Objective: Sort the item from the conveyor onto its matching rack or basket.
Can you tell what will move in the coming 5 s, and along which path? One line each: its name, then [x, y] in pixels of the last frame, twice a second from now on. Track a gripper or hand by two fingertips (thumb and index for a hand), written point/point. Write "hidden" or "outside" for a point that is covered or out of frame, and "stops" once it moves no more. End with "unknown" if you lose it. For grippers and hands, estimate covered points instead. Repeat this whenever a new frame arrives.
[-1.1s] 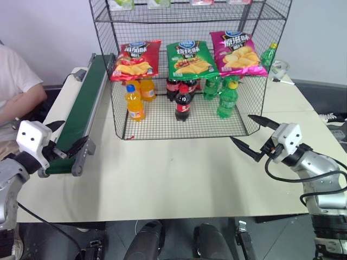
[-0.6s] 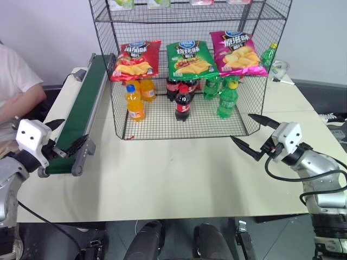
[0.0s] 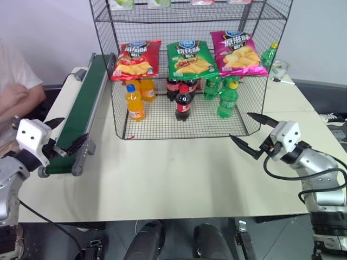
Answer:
red chip bag: [136, 61] [136, 61] [112, 55] [83, 50] [99, 60] [94, 70] [90, 78] [85, 88] [80, 99] [75, 111] [71, 124]
left gripper: [65, 118]/[89, 133] [64, 120]/[88, 135] [66, 123]/[89, 137] [68, 126]/[91, 140] [67, 127]/[90, 142] [61, 130]/[86, 147] [43, 145]/[69, 167] [28, 161]/[52, 177] [30, 162]/[51, 178] [32, 162]/[53, 178] [35, 161]/[55, 178]
right gripper: [247, 113]/[229, 134] [246, 112]/[228, 134] [244, 112]/[226, 133] [241, 112]/[224, 134] [237, 114]/[221, 136] [224, 120]/[212, 143] [183, 138]/[179, 165] stops
human hand: [25, 90]/[28, 94] [79, 66]/[85, 79] [99, 53]/[103, 65] [70, 42]/[72, 47] [78, 65]/[81, 70] [26, 62]/[34, 67] outside [13, 96]/[17, 99] stops

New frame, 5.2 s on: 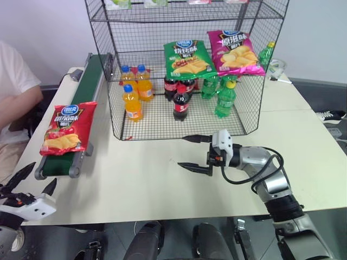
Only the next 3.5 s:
red chip bag: [69, 129] [63, 145] [59, 156] [66, 134] [80, 92] [115, 68] [131, 58] [132, 60]
left gripper: [36, 161]/[56, 178] [37, 161]/[58, 177] [44, 161]/[57, 173] [56, 134]/[63, 144] [69, 89]/[76, 99] [107, 65]/[112, 73] [127, 55]/[131, 63] [121, 47]/[134, 67]
right gripper: [182, 138]/[177, 164] [182, 138]/[177, 163] [182, 137]/[177, 162] [194, 124]/[184, 147] [214, 101]/[195, 121] [214, 96]/[193, 115] [212, 95]/[191, 114] [211, 96]/[189, 115]

